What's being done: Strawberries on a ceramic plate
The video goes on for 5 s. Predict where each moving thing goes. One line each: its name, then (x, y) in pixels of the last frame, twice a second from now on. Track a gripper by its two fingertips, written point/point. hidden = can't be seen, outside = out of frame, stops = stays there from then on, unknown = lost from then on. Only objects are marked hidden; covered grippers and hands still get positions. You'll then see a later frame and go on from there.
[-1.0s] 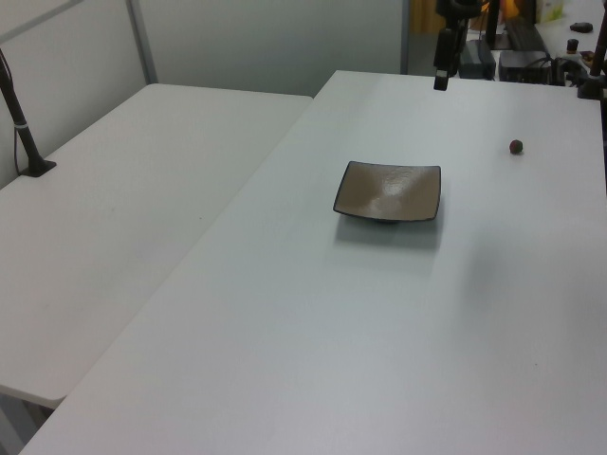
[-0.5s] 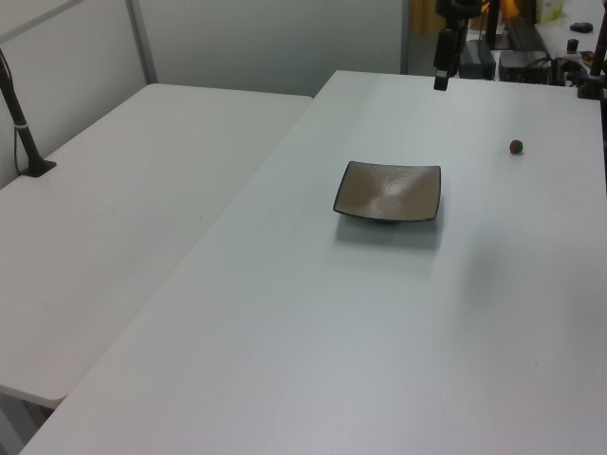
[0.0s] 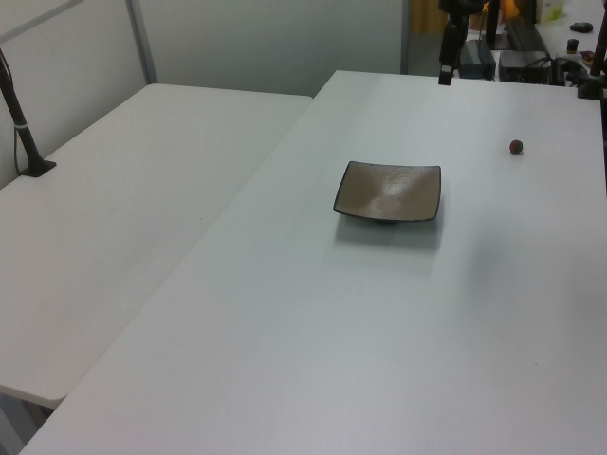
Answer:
small strawberry: (516, 147) (516, 147) (516, 147) (516, 147) (516, 147) (516, 147) (516, 147) (516, 147) (516, 147) (516, 147) (513, 133)
gripper: (452, 70)/(445, 84) (455, 59)/(458, 74) (462, 57)/(475, 71) (472, 72)/(493, 84) (481, 81)/(501, 94) (489, 98)/(508, 113) (501, 113)/(518, 128) (502, 125)/(518, 141) (510, 137)/(527, 153) (515, 146)/(523, 153) (513, 138)/(520, 144)

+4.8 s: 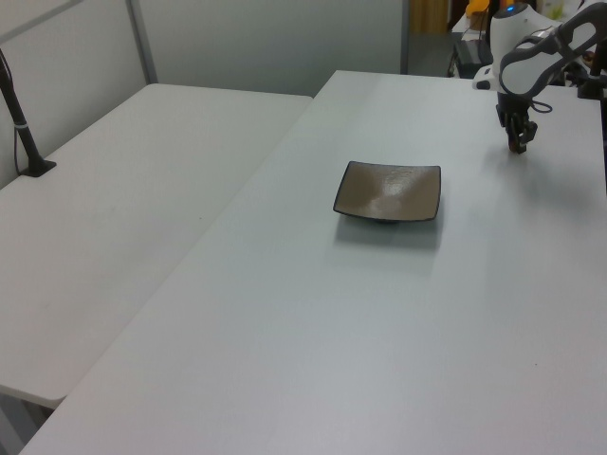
small strawberry: (516, 145) (507, 117) (475, 91) (443, 105) (412, 123) (388, 148) (383, 174) (380, 194) (382, 200) stops
gripper: (514, 145)/(522, 151) (507, 116)/(514, 122) (476, 92)/(480, 98) (443, 103)/(443, 110) (415, 123)/(413, 129) (393, 150)/(391, 157) (385, 179)/(382, 187) (389, 191)/(386, 199) (390, 181)/(385, 200) (397, 135)/(391, 152) (444, 84)/(435, 98)

